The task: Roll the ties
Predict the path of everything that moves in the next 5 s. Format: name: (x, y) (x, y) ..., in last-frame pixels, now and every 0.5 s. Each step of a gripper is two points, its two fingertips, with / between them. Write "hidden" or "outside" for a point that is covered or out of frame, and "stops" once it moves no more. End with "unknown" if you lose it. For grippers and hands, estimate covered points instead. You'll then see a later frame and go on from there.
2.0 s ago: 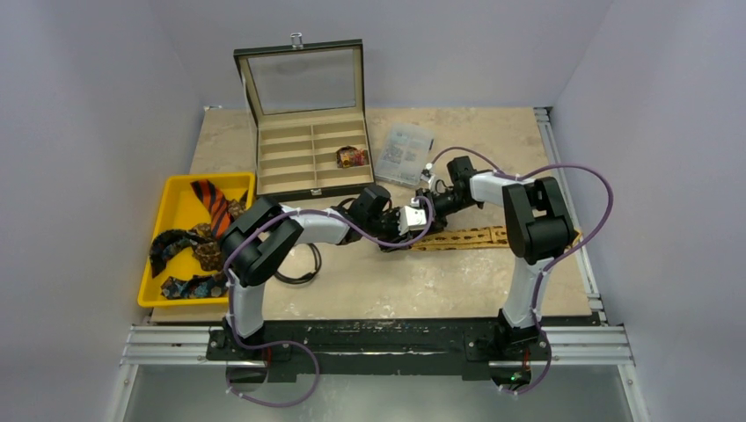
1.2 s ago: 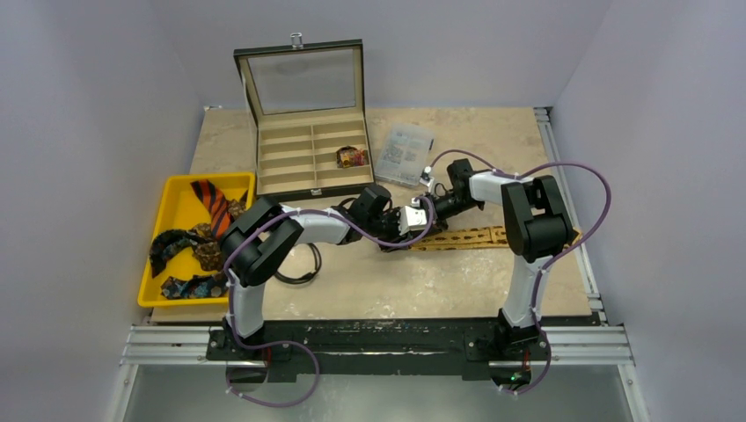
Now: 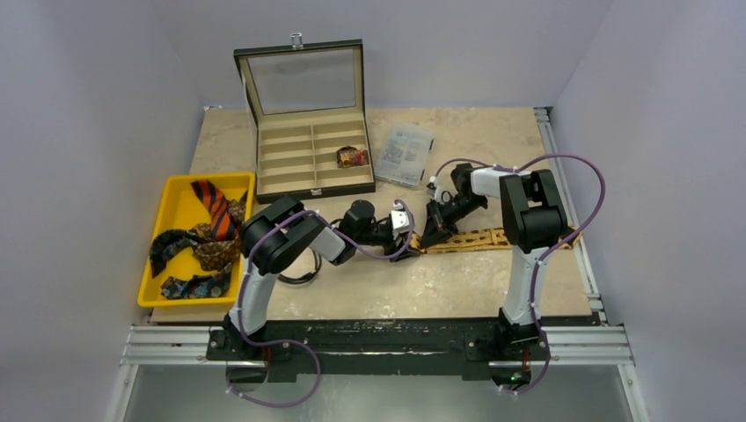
robot's left gripper: (417, 239)/(420, 253) (412, 241)/(414, 250) (405, 241)/(407, 250) (405, 241)/(407, 250) (401, 236)/(405, 252) (414, 235)/(417, 252) (412, 241)/(414, 251) (407, 240)/(410, 250) (398, 240)/(401, 250) stops
robot's right gripper: (421, 249)/(421, 249) (415, 246)/(418, 247) (407, 236)/(415, 238) (407, 242)/(407, 242) (416, 246)/(416, 246) (418, 247)/(418, 247) (418, 243)/(420, 244) (425, 238)/(427, 239) (421, 234)/(424, 235) (473, 226)/(481, 226) (519, 235)/(531, 237)

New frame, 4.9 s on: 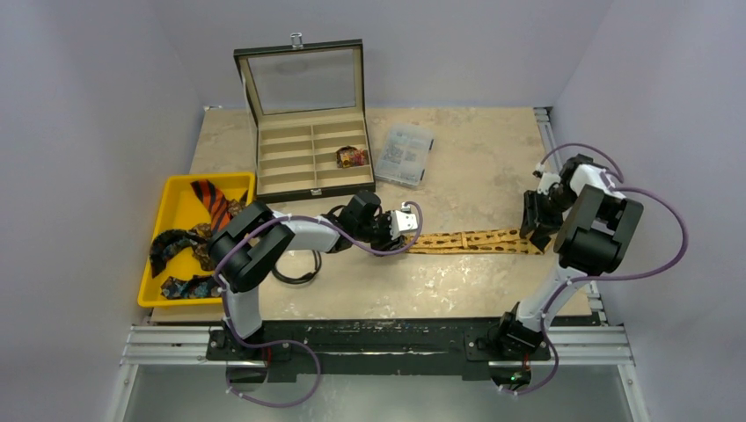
robot's right gripper: (520, 235)/(531, 237) (517, 230)/(524, 232) (521, 225)/(527, 226) (519, 223)/(526, 225) (510, 229)/(517, 231) (515, 227)/(515, 227) (519, 228)/(519, 228) (523, 236)/(523, 236) (524, 234)/(524, 234) (527, 228)/(529, 228) (521, 221)/(530, 222)

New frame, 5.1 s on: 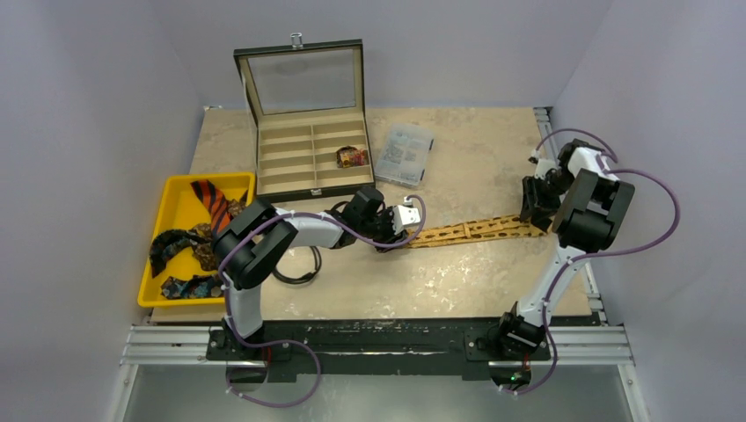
robot's right gripper: (521, 221)/(529, 222) (530, 217)/(531, 217) (524, 207)/(531, 208) (513, 215)/(520, 214) (512, 220)/(514, 220) (520, 216)/(520, 216) (523, 224)/(523, 224) (517, 197)/(541, 194) (467, 195)/(477, 201) (414, 227)/(421, 230) (404, 236)/(412, 239)

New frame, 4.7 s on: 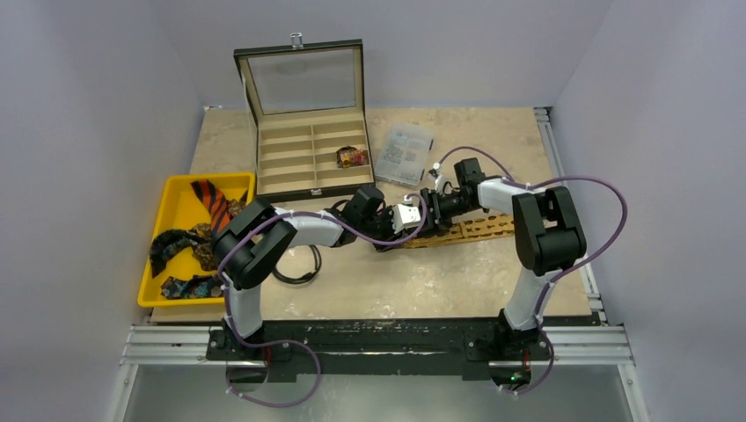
robot's left gripper: (397, 236)/(400, 246) (397, 236)/(400, 246) (398, 236)/(400, 245) (385, 233)/(392, 259) (396, 235)/(403, 255) (402, 235)/(408, 248) (409, 234)/(413, 244) stops
robot's right gripper: (407, 233)/(415, 236) (403, 236)/(409, 239) (407, 237)/(407, 237) (410, 239)/(410, 239) (411, 240)/(411, 240) (410, 241)/(410, 241) (410, 241)/(410, 241) (413, 241)/(414, 241) (425, 235)/(429, 235) (422, 228)/(431, 230) (413, 229)/(420, 232)

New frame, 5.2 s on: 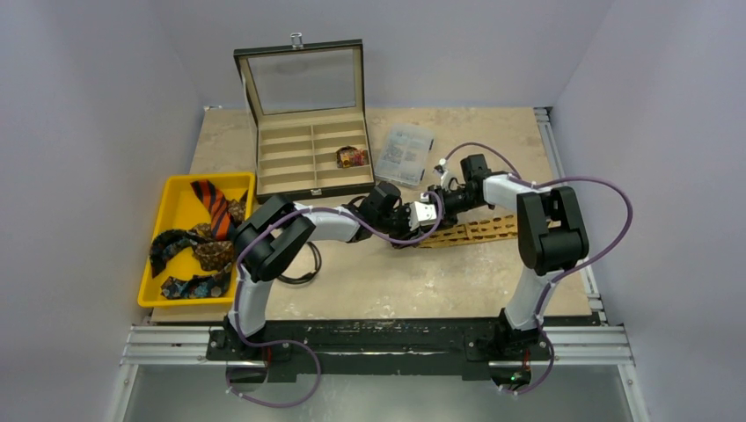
yellow patterned tie: (483, 230) (483, 230) (482, 230) (480, 231) (471, 231) (466, 230) (466, 230) (472, 230) (474, 229) (471, 228) (469, 227)
robot's left gripper: (414, 235)/(416, 245) (416, 236)/(417, 245) (414, 233)/(417, 245) (413, 233)/(416, 247) (404, 237)/(407, 246) (391, 236)/(396, 250) (397, 236)/(401, 245) (403, 234)/(405, 243) (405, 233)/(407, 241) (402, 233)/(404, 242) (398, 233)/(399, 242)
robot's right gripper: (413, 230)/(417, 231) (417, 234)/(417, 234) (421, 235)/(421, 235) (422, 235)/(422, 235) (413, 238)/(413, 238) (400, 238)/(400, 238) (399, 237)/(399, 237) (410, 230)/(415, 232) (425, 239)/(427, 240) (423, 239)/(425, 240) (417, 234)/(422, 236)

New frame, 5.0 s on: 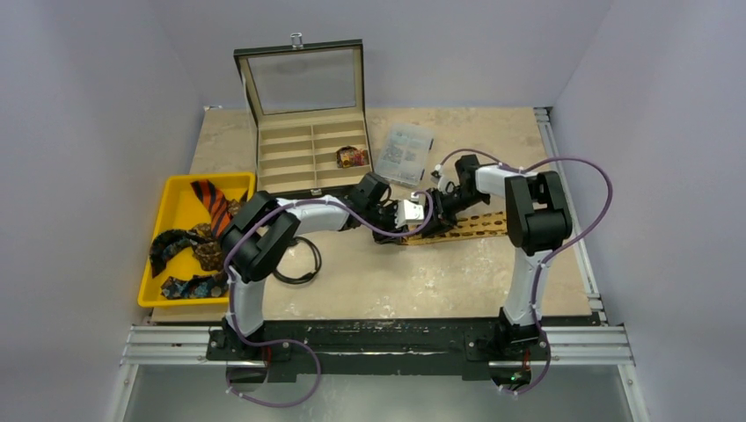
robot's left gripper: (398, 233)/(399, 242) (399, 233)/(399, 242) (399, 234)/(400, 242) (399, 234)/(400, 242) (400, 234)/(401, 242) (402, 232)/(405, 248) (407, 231)/(411, 248) (413, 232)/(416, 241) (403, 235)/(406, 245) (400, 234)/(404, 243) (394, 232)/(398, 242)
robot's right gripper: (417, 233)/(422, 236) (407, 225)/(414, 228) (400, 230)/(406, 233) (403, 231)/(409, 235) (406, 233)/(406, 233) (418, 239)/(418, 239) (418, 239)/(418, 239) (418, 238)/(418, 238) (423, 229)/(425, 230) (426, 236)/(427, 237) (414, 227)/(424, 230)

